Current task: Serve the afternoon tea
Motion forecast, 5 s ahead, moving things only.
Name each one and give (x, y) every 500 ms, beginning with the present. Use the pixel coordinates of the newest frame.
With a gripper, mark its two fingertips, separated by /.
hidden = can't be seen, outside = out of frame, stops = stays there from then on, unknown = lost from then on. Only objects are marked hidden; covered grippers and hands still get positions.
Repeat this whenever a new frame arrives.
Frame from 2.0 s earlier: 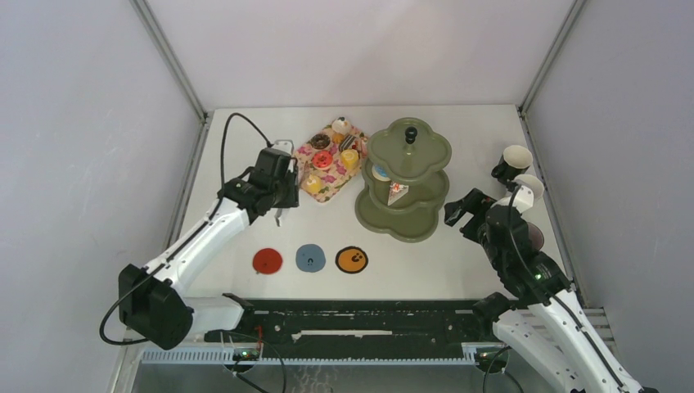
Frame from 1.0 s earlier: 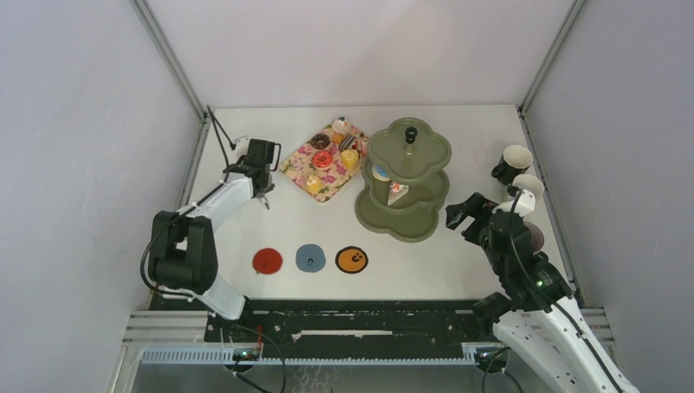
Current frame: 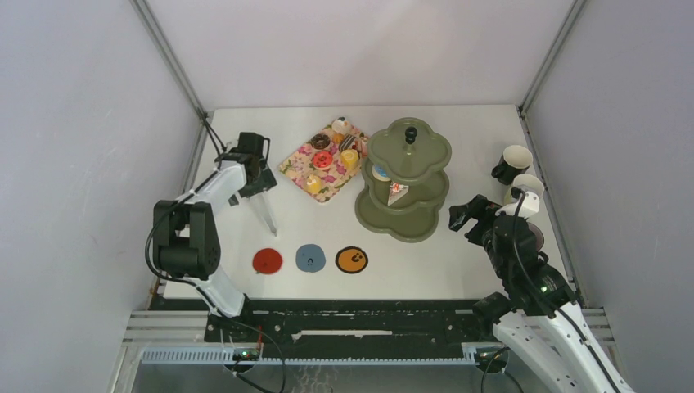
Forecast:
serving tongs: (260, 206) (260, 206) (261, 206) (262, 205) (263, 206) (266, 203) (274, 193) (281, 199) (274, 203) (259, 200) (265, 199)
robot's left gripper: (238, 202)/(264, 189) (241, 200)/(265, 186) (249, 204)/(267, 194) (253, 198)/(265, 191) (254, 200)/(266, 192) (258, 194)/(260, 193) (270, 179)/(277, 177) (281, 199)/(291, 199) (271, 203)/(282, 202) (253, 186)/(266, 182) (253, 192)/(274, 184)

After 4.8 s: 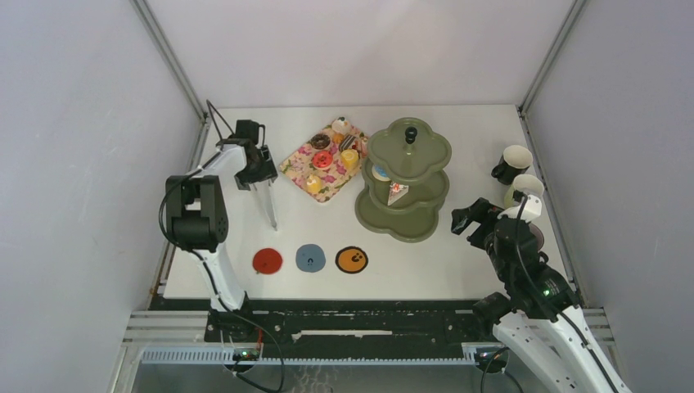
serving tongs: (265, 199) (265, 200) (266, 200) (268, 183) (281, 188) (294, 195) (299, 193) (303, 194) (297, 196) (297, 179) (321, 152)
yellow cupcake: (313, 185) (313, 185) (313, 185) (313, 185) (313, 185) (313, 185) (315, 184) (315, 183) (312, 178) (321, 152) (358, 116)
robot's left gripper: (251, 188)/(272, 181) (259, 201)/(276, 193) (268, 195)/(269, 194) (260, 174)/(263, 174) (280, 197)/(287, 197) (285, 200)/(297, 201) (290, 199)/(303, 199) (293, 199)/(306, 200) (299, 201)/(299, 201) (288, 181)/(291, 181) (312, 151)/(316, 153)

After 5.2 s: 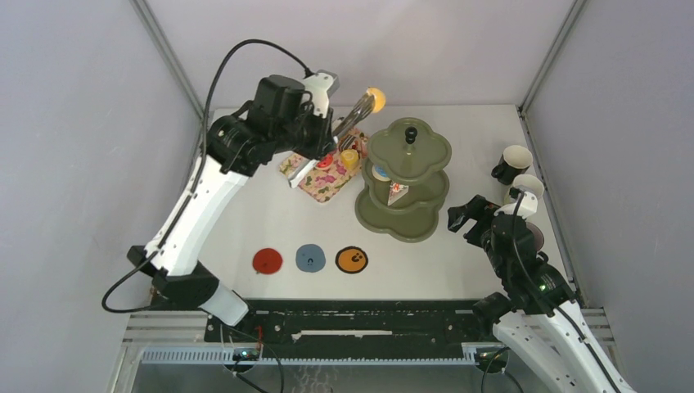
serving tongs: (331, 140) (355, 144) (361, 150) (362, 150) (361, 149) (346, 147) (325, 148) (310, 156) (295, 163) (295, 164) (299, 168)
yellow cupcake: (374, 100) (399, 113) (405, 123) (405, 128) stops
robot's left gripper: (330, 144)/(335, 146) (357, 148)/(361, 151) (359, 154)/(363, 156) (358, 154)/(366, 159) (357, 151)/(368, 157) (346, 144)/(354, 148) (309, 148)/(316, 150) (295, 170)/(300, 170) (295, 166)/(302, 164) (295, 169)/(305, 166) (297, 176)/(308, 172)

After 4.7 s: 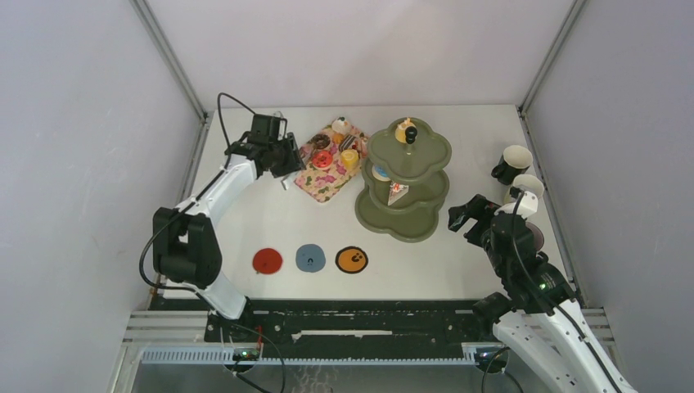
serving tongs: (296, 165) (300, 170) (300, 171) (298, 170) (303, 153) (318, 164) (345, 176) (354, 172) (337, 159) (289, 168) (292, 163)
red donut: (322, 160) (323, 160) (324, 160) (324, 157) (346, 128) (372, 142) (400, 162) (405, 164) stops
robot's left gripper: (294, 171)/(305, 168) (298, 177)/(309, 173) (301, 178)/(308, 174) (297, 175)/(304, 172) (295, 154)/(303, 154) (316, 163)/(325, 167) (345, 176)/(353, 181) (355, 170)/(362, 174) (338, 160)/(344, 163) (286, 171)/(291, 171) (293, 170)/(298, 168)

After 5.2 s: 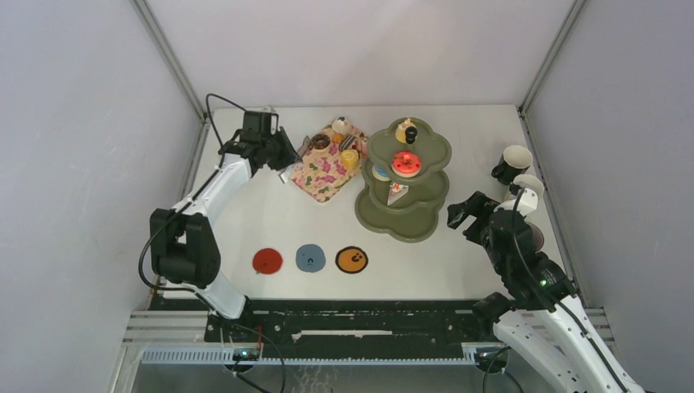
serving tongs: (296, 160) (298, 147) (299, 147) (303, 151) (303, 150) (296, 140) (325, 137) (337, 151) (342, 154) (332, 142) (297, 147)
chocolate donut: (320, 141) (320, 141) (320, 141) (321, 140) (322, 133) (326, 114) (371, 107) (382, 132) (386, 139) stops
robot's left gripper: (297, 162)/(301, 160) (296, 152)/(304, 146) (296, 154)/(305, 148) (300, 160)/(308, 154) (302, 155)/(307, 151) (292, 147)/(297, 145) (323, 137)/(330, 138) (334, 154)/(341, 155) (339, 157)/(348, 159) (331, 143)/(344, 146) (265, 142)/(277, 139)

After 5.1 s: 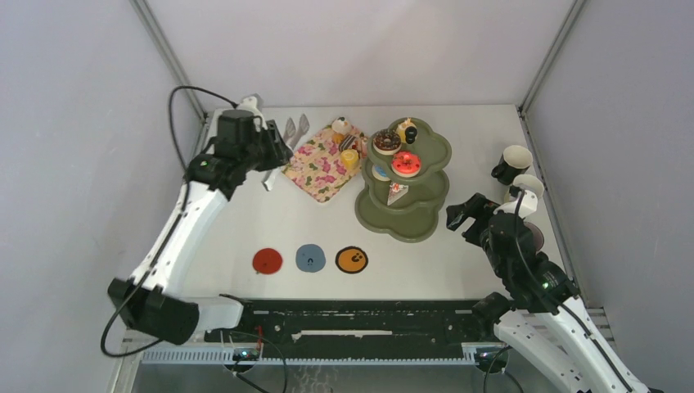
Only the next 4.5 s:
serving tongs: (284, 152) (310, 161) (331, 169) (332, 174) (325, 178) (313, 166) (298, 144) (364, 160) (396, 168) (401, 169)
yellow pudding cake: (349, 158) (349, 158) (349, 158) (350, 157) (345, 157) (343, 133) (345, 90) (420, 119) (439, 136) (441, 138)
robot's left gripper: (279, 155)/(291, 153) (315, 168)/(325, 164) (325, 173)/(335, 169) (325, 180)/(335, 175) (331, 180)/(332, 180) (299, 174)/(301, 173) (295, 148)/(297, 148) (381, 162)/(383, 163) (400, 169)/(403, 169) (404, 171)/(406, 171)
robot's right gripper: (450, 208)/(476, 219) (449, 207)/(475, 219) (449, 207)/(476, 219) (449, 207)/(476, 219) (448, 208)/(475, 219) (446, 207)/(472, 218) (449, 197)/(473, 208) (492, 197)/(516, 214) (509, 202)/(533, 220) (501, 205)/(526, 222)

